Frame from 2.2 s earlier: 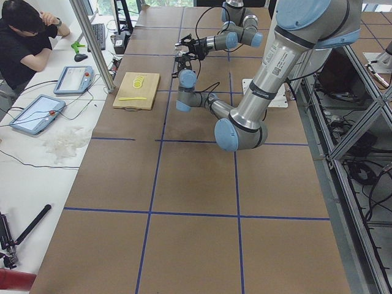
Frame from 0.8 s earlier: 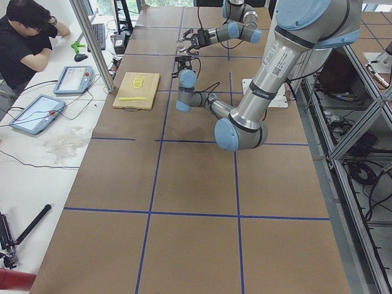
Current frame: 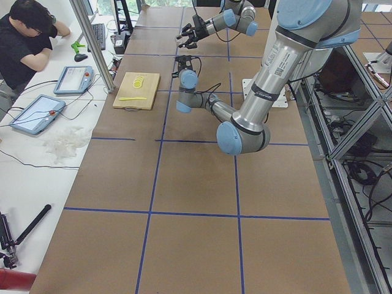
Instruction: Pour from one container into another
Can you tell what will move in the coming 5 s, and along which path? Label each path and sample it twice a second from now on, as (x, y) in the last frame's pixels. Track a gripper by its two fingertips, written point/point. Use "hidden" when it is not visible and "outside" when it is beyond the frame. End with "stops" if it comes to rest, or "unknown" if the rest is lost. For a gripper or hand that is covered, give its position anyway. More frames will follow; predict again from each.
metal jigger: (180, 65) (181, 75) (182, 86) (184, 98) (186, 110) (189, 115) (196, 123) (201, 129) (205, 132) (209, 135) (209, 133)
robot's left gripper: (180, 74)/(184, 73) (178, 78)/(182, 78) (180, 88)/(183, 87) (180, 102)/(184, 101) (184, 115)/(187, 112) (187, 119)/(190, 116) (194, 125)/(197, 122) (198, 137)/(200, 134) (203, 140)/(204, 137) (204, 136)/(205, 133) (204, 135)/(205, 132)

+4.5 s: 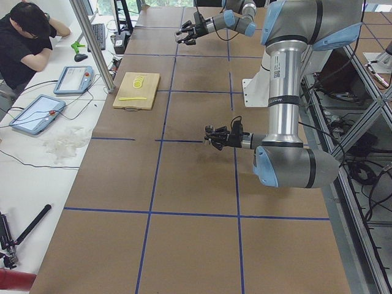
metal jigger: (209, 135) (209, 133) (208, 132) (206, 131) (205, 132) (204, 134) (204, 137) (203, 137) (201, 137) stops
robot's left gripper: (204, 137)/(205, 134) (204, 135)/(205, 132) (204, 134)/(205, 131) (201, 133)/(203, 131) (201, 135)/(202, 133) (200, 137)/(202, 134) (200, 140)/(202, 137) (200, 140)/(202, 137) (199, 139)/(200, 137) stops

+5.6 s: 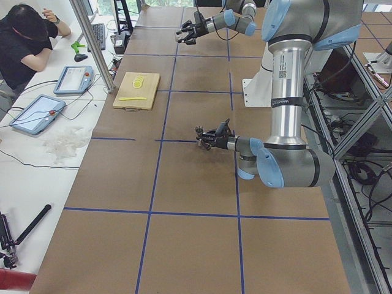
robot's left gripper: (196, 138)/(198, 135) (196, 138)/(198, 136) (196, 139)/(198, 136) (196, 140)/(198, 137) (196, 140)/(198, 137) (196, 140)/(198, 137) (196, 141)/(199, 137) (195, 143)/(201, 135) (195, 142)/(203, 130) (194, 138)/(202, 126) (194, 135)/(202, 122)

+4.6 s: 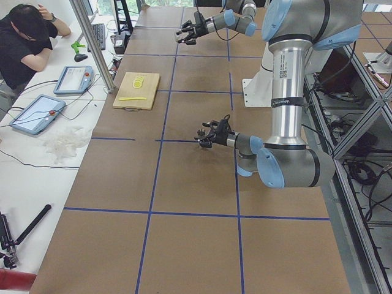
robot's left gripper: (194, 138)/(202, 125) (193, 134)/(202, 122) (189, 137)/(199, 126) (176, 142)/(188, 133) (157, 153)/(171, 145) (136, 164)/(152, 157) (129, 190)/(144, 180) (138, 213)/(151, 198) (160, 217)/(166, 196) (159, 221)/(163, 198) (153, 232)/(157, 208)

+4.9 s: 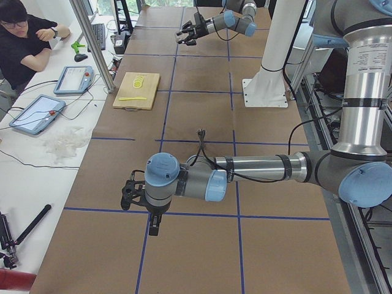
small clear glass cup: (180, 38) (182, 39) (185, 40) (189, 41) (192, 44) (195, 47) (197, 49) stops
robot's right gripper: (177, 43)/(175, 36) (178, 43)/(177, 36) (182, 42)/(181, 36) (184, 46)/(184, 41) (188, 52)/(188, 48) (191, 52)/(191, 48) (193, 53)/(193, 49) (194, 54)/(193, 49) (195, 54)/(194, 50) stops

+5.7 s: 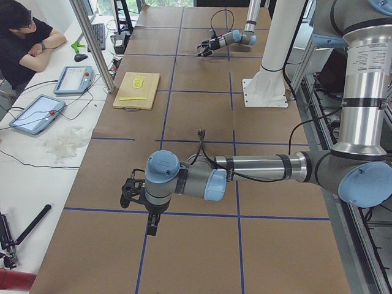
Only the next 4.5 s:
robot's right gripper: (196, 56)/(195, 49) (196, 56)/(195, 49) (196, 55)/(195, 49) (196, 55)/(195, 49) (196, 55)/(195, 48) (195, 52)/(194, 45) (190, 47)/(189, 40) (179, 41)/(178, 33) (175, 30)/(173, 22) (181, 11)/(177, 5)

